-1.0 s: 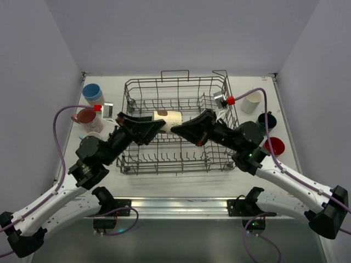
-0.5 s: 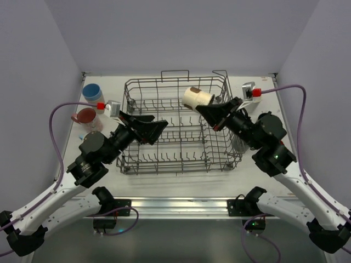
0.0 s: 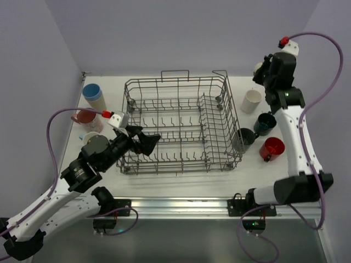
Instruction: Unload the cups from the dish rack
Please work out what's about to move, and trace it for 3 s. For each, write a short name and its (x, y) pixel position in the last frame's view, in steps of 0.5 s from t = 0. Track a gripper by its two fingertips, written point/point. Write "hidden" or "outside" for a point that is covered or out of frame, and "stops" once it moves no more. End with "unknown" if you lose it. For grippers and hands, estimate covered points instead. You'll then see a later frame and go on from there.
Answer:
cream cup with brown patches: (261, 71) (270, 86) (271, 99) (269, 104) stops
robot's left gripper: (143, 127)/(160, 135) (144, 134)/(161, 144) (144, 134)/(160, 145) (143, 133)/(160, 143) (142, 133)/(159, 142) (141, 132)/(159, 142) (129, 116)/(149, 125)
robot's right gripper: (259, 71)/(260, 71) (268, 87)/(269, 87) (268, 94)/(269, 94) (266, 99)/(267, 100) (264, 97)/(269, 99) (267, 85)/(277, 91) (255, 85)/(269, 93)

